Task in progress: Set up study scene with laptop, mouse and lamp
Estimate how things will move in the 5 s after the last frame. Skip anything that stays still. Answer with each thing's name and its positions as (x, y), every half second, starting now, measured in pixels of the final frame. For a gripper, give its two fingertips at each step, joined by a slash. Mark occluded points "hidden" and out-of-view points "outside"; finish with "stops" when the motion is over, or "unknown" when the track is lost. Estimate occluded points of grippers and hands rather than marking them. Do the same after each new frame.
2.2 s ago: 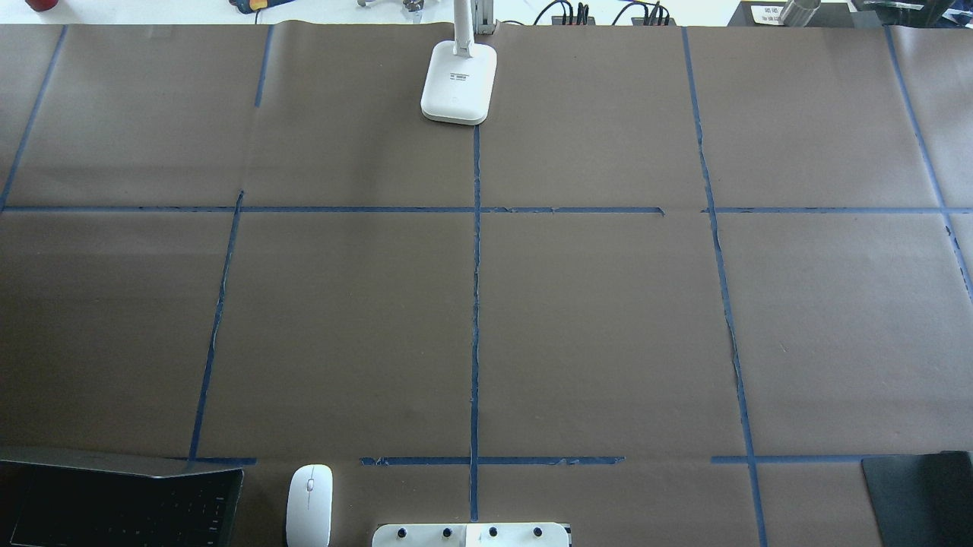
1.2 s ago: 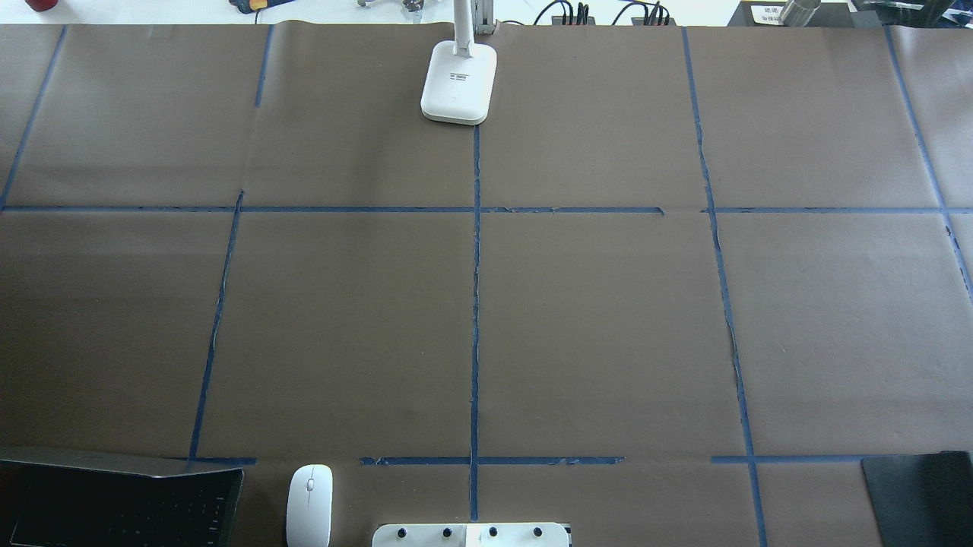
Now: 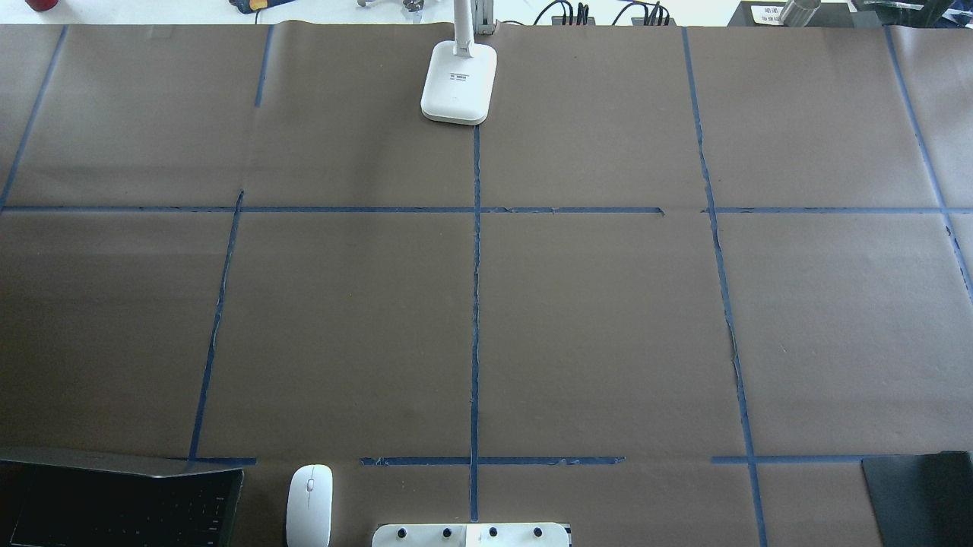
gray laptop: (119, 504) (119, 504) (119, 504) (119, 504) (119, 504) (119, 505) (119, 506) (134, 488) (139, 462) (138, 437) (137, 416)
robot's left gripper: outside (2, 239)/(13, 292) (59, 330)/(55, 400) (69, 401)/(53, 475) (61, 434)/(42, 507) (71, 440)/(56, 498) (71, 447)/(66, 469) (69, 432)/(68, 436) (66, 395)/(65, 398) (60, 354)/(60, 357) (90, 282)/(89, 285)

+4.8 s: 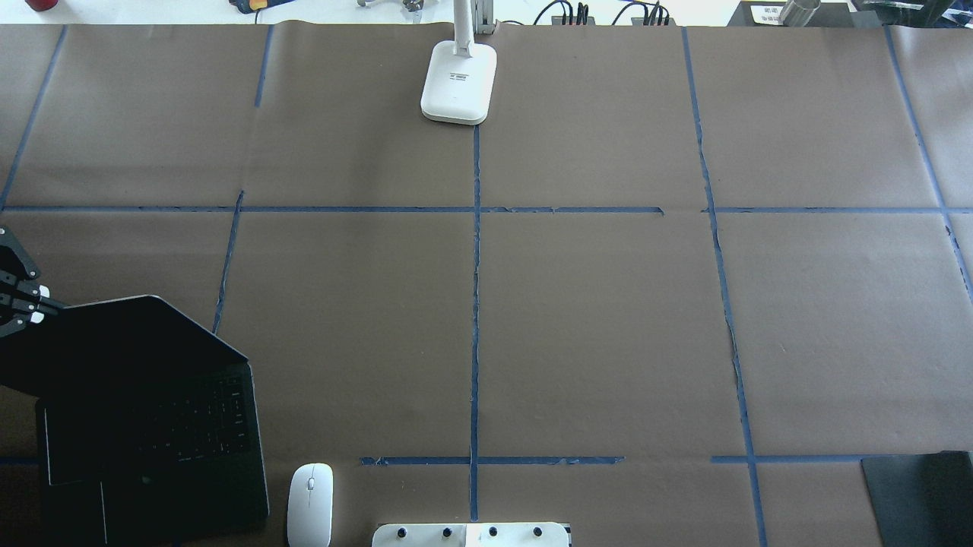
gray laptop: (137, 421) (139, 406) (259, 252) (330, 239) (400, 226) (422, 219) (444, 211) (444, 193) stops
robot's left gripper: (71, 309)/(70, 312) (140, 236)/(140, 239) (243, 152)/(242, 154) (346, 101)/(346, 104) (429, 133)/(429, 136) (467, 126)/(468, 131) (463, 108)/(465, 113) (458, 93)/(460, 98) (467, 82)/(470, 92) (469, 70)/(477, 98) (429, 85)/(436, 121)

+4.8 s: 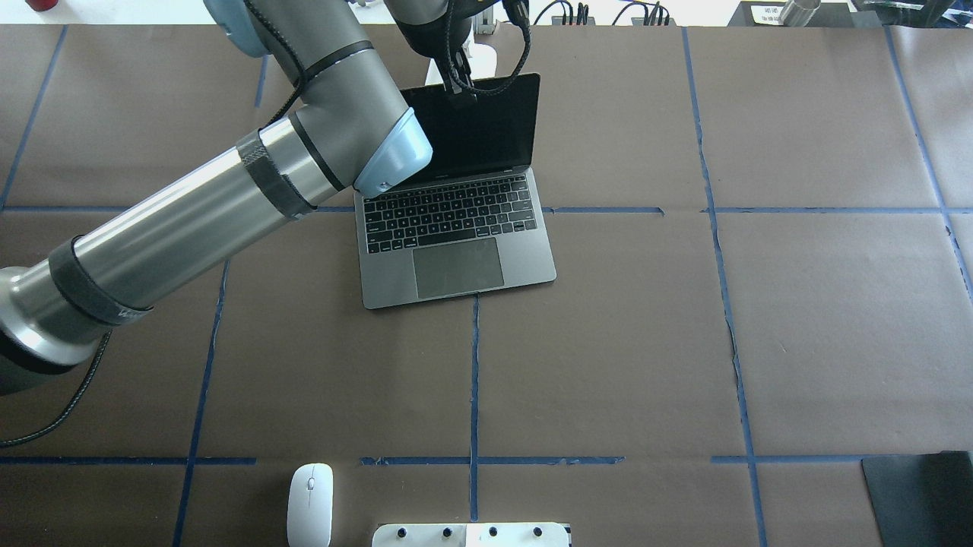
robot's left gripper: (458, 71)/(466, 104) (355, 113)/(361, 153) (219, 116)/(226, 175) (92, 113)/(106, 176) (39, 154)/(81, 204) (61, 211)/(118, 238) (84, 232)/(142, 257) (88, 236)/(147, 261) (88, 236)/(147, 261) (86, 237)/(145, 263) (78, 241)/(138, 267)
robot's right gripper: outside outside outside outside outside outside outside outside (971, 474)/outside (969, 493)/outside outside

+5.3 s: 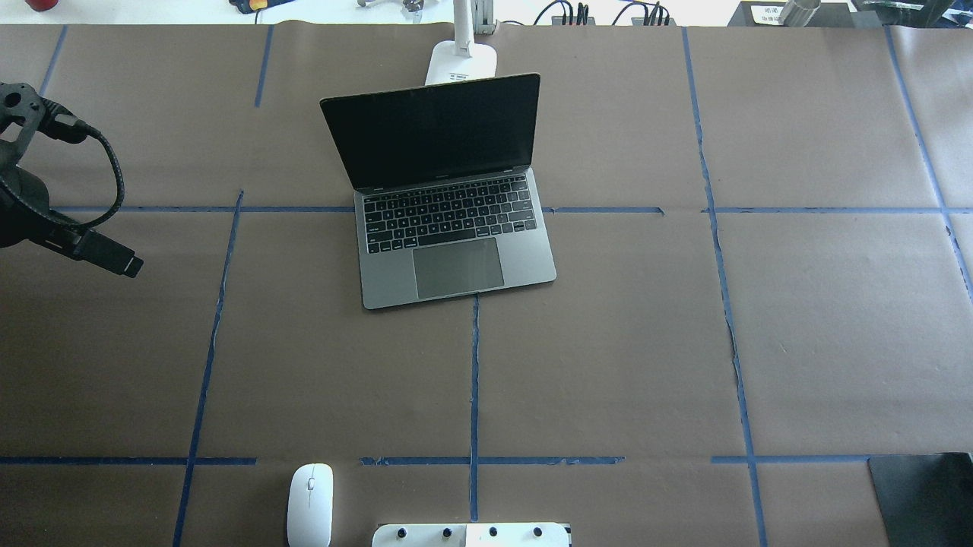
dark mouse pad: (926, 503) (894, 489) (809, 391) (725, 308) (636, 239) (612, 220) stops
robot's left gripper: (77, 242)/(136, 268) (77, 242)/(136, 269) (78, 242)/(137, 269) (80, 241)/(139, 268) (80, 241)/(139, 268) (82, 241)/(141, 268) (83, 241)/(142, 268) (84, 241)/(143, 268) (107, 264)/(170, 285) (173, 344)/(243, 357) (218, 443)/(289, 447)
robot's right gripper: outside (941, 467)/(942, 467) (860, 373)/(860, 373) (751, 271)/(752, 271) (652, 198)/(653, 198) (636, 184)/(636, 185) (646, 192)/(647, 192) (646, 192)/(672, 193) (663, 179)/(712, 184) (745, 210)/(793, 209) (884, 267)/(936, 253)

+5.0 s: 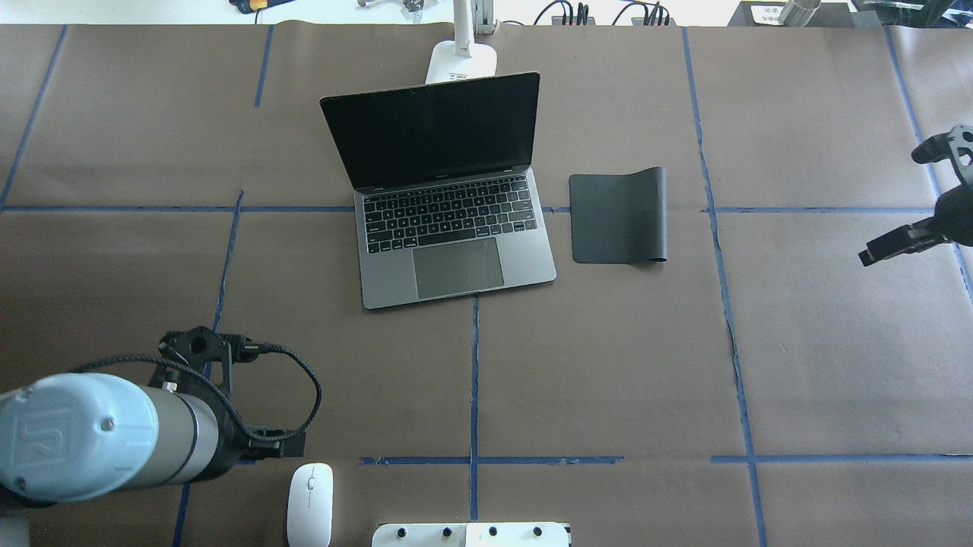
white computer mouse: (310, 508) (310, 508) (310, 508) (310, 508) (310, 508) (313, 505) (316, 492) (344, 434) (429, 339) (532, 263) (595, 225)
robot's left gripper: (216, 438)/(288, 442) (234, 515)/(305, 514) (250, 525)/(318, 525) (274, 517)/(339, 518) (277, 516)/(339, 517) (296, 514)/(338, 514) (298, 492)/(341, 491) (331, 417)/(375, 417) (412, 340)/(455, 338) (515, 265)/(556, 262) (584, 221)/(623, 217)
robot's right gripper: (876, 264)/(927, 251) outside outside outside outside outside outside outside outside stops

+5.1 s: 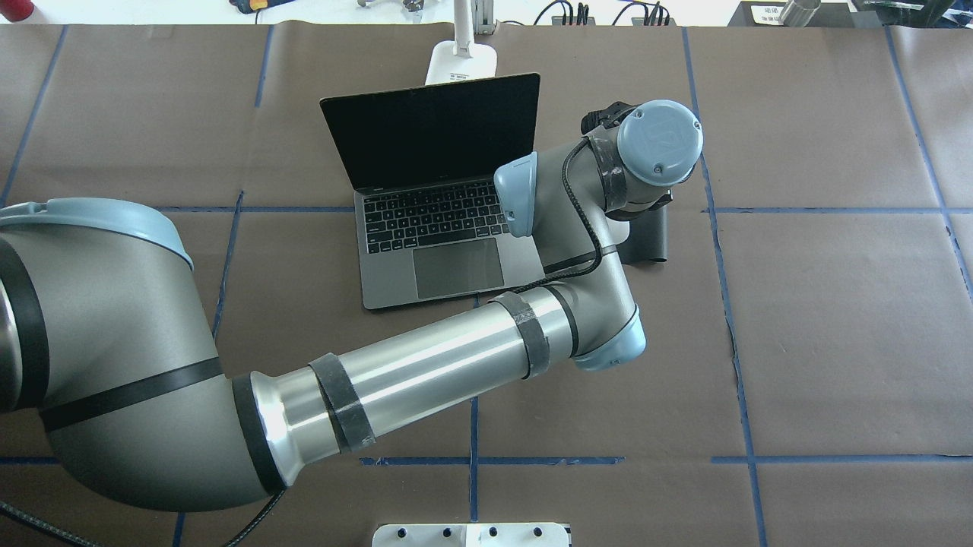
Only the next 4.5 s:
robot's left gripper: (591, 218)/(628, 213) (602, 219)/(639, 212) (618, 234)/(674, 221) (634, 245)/(693, 231) (573, 252)/(638, 251) (401, 251)/(458, 279) (256, 217)/(297, 264) (46, 202)/(93, 241) outside outside

